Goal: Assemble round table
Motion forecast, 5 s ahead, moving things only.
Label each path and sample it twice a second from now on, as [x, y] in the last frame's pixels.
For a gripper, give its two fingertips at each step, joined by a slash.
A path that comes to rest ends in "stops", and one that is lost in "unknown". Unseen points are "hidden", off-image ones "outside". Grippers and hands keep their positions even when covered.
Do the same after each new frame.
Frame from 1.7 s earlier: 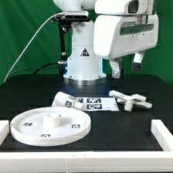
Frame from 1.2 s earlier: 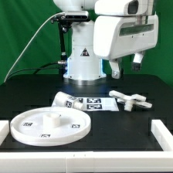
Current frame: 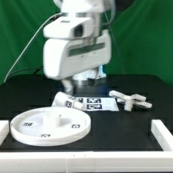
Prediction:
white round tabletop: [51, 126] [51, 126] [51, 126] [58, 128] [71, 131] [83, 134] [95, 136] [111, 138] stops
gripper: [72, 93]/[88, 86] [49, 116]/[66, 107] [42, 125]/[58, 115] [44, 126]/[55, 119] [62, 130]/[72, 123] [77, 134]/[88, 128] [91, 137]/[102, 130] [105, 139]/[116, 133] [99, 136]/[116, 127] [84, 115]/[104, 106] [76, 101]/[93, 95]

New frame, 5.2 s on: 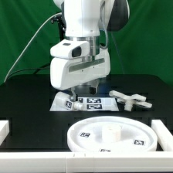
white cylindrical table leg: [69, 101] [69, 101] [69, 100] [69, 100] [69, 98] [69, 99] [67, 102] [66, 104] [68, 105] [69, 106] [69, 106]
gripper: [75, 101]/[91, 94] [72, 101]/[86, 94] [63, 106]/[76, 99] [66, 104]/[73, 100] [71, 99]/[73, 95] [72, 100]/[69, 96] [74, 99]/[66, 96] [73, 102]/[62, 101] [73, 103]/[62, 102] [75, 101]/[54, 97] [74, 92]/[55, 86]

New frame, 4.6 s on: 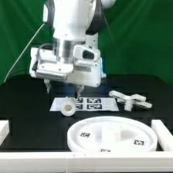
gripper: [74, 97]/[52, 93] [74, 93]/[59, 86] [76, 93]/[70, 87] [70, 93]/[73, 87] [56, 93]/[75, 89] [53, 93]/[76, 91] [53, 101]/[78, 100] [59, 101]/[83, 100] [61, 99]/[84, 98] [60, 99]/[83, 97] [59, 102]/[81, 101]

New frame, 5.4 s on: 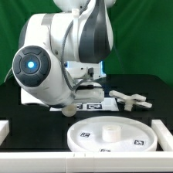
white cylindrical table leg: [69, 106] [69, 106] [72, 103] [84, 83] [91, 79] [95, 80] [104, 89] [110, 95] [114, 100] [114, 105] [113, 110]
gripper: [59, 103]/[81, 102] [59, 109]/[81, 107] [64, 108]/[77, 107] [80, 87]/[95, 85] [76, 84]/[91, 82] [88, 78]/[105, 76] [92, 84]/[110, 83] [99, 86]/[118, 85] [106, 93]/[125, 92] [104, 99]/[122, 98] [103, 106]/[122, 105]

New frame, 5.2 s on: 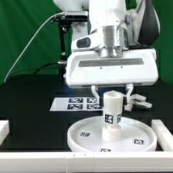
white cylindrical table leg: [113, 111] [117, 112] [117, 112] [116, 112] [115, 112] [113, 113] [112, 113] [115, 114] [116, 114] [116, 114] [113, 114]
gripper: [103, 106]/[122, 106] [103, 107]/[125, 106] [109, 104]/[139, 101] [99, 108]/[128, 104] [103, 107]/[122, 105] [105, 106]/[123, 107] [111, 105]/[122, 109] [103, 104]/[126, 107] [99, 104]/[129, 103] [99, 111]/[127, 105] [103, 110]/[122, 107]

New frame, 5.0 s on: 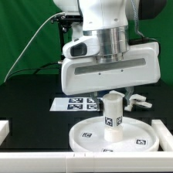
gripper: [103, 110]/[122, 107] [102, 108]/[118, 109] [104, 105]/[115, 109] [117, 105]/[116, 110] [110, 104]/[120, 110] [109, 105]/[130, 108] [103, 108]/[132, 106] [103, 109]/[132, 105] [107, 108]/[125, 106] [103, 108]/[120, 108] [102, 107]/[114, 109]

